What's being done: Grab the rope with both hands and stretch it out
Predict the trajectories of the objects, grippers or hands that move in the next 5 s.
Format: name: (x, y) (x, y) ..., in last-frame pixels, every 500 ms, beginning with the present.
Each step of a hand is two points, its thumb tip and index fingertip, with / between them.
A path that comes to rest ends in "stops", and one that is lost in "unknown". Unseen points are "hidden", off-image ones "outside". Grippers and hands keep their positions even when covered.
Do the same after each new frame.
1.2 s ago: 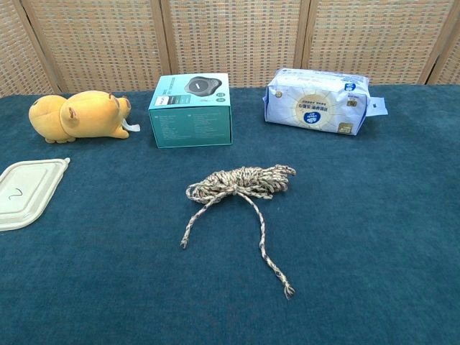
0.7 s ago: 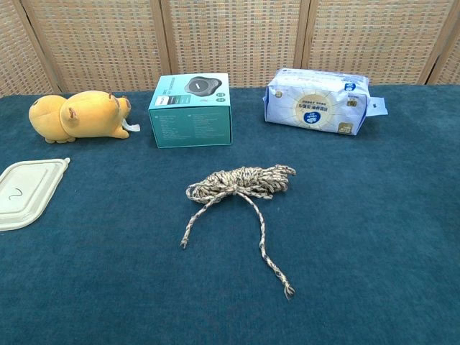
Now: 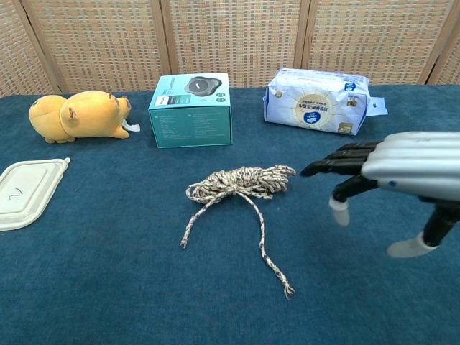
left robot hand: outside outside outside outside outside outside outside outside (72, 203)/(118, 149) (153, 216)/(188, 192) (165, 229)/(192, 213)
right robot hand: (390, 252)/(344, 224) (320, 283)/(282, 262) (305, 294)/(272, 277) (302, 297)/(276, 282) (293, 286)/(282, 279) (290, 283)/(283, 278) (301, 256)/(297, 251) (330, 218)/(326, 213) (343, 205)/(339, 200) (338, 204)/(335, 200) (336, 203)/(333, 199)

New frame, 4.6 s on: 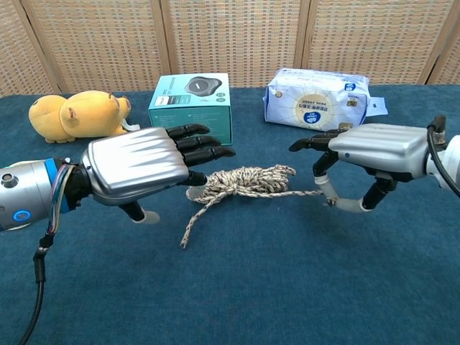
bundled beige speckled rope: (244, 185) (244, 185) (244, 185) (244, 185) (244, 185) (244, 185) (244, 184) (239, 178) (214, 172) (195, 170) (190, 170)
left robot hand: (158, 218)/(190, 198) (166, 232)/(193, 217) (175, 240)/(197, 231) (184, 240)/(198, 235) (190, 240)/(197, 237) (190, 241)/(197, 239) (172, 221)/(178, 217) (91, 167)/(96, 162) (43, 165)/(49, 154) outside outside
right robot hand: (337, 203)/(333, 199) (336, 203)/(333, 199) (336, 204)/(333, 200) (338, 206)/(335, 202) (339, 207)/(335, 202) (339, 205)/(336, 201) (344, 202)/(340, 197) (385, 165)/(381, 160) (434, 159)/(415, 148) outside outside

